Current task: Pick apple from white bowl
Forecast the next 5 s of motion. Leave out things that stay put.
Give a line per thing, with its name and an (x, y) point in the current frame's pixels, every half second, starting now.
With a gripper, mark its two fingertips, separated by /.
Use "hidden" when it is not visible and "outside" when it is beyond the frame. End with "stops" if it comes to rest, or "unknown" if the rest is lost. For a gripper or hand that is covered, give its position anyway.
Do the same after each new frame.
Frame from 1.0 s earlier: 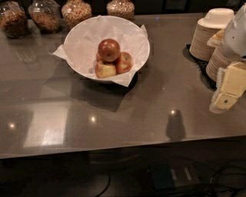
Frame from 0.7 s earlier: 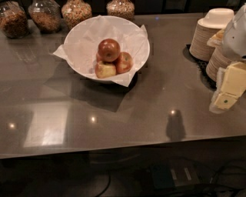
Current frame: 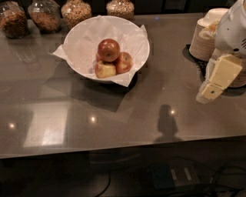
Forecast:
robot gripper: (201, 100)/(201, 35) (175, 84)/(182, 24) (151, 68)/(164, 15) (135, 63)/(148, 14) (122, 62)/(135, 16) (114, 62)/(125, 18) (110, 62)/(121, 21) (106, 64)/(117, 25) (101, 66)/(112, 29) (100, 62)/(108, 36) (99, 60)/(107, 38)

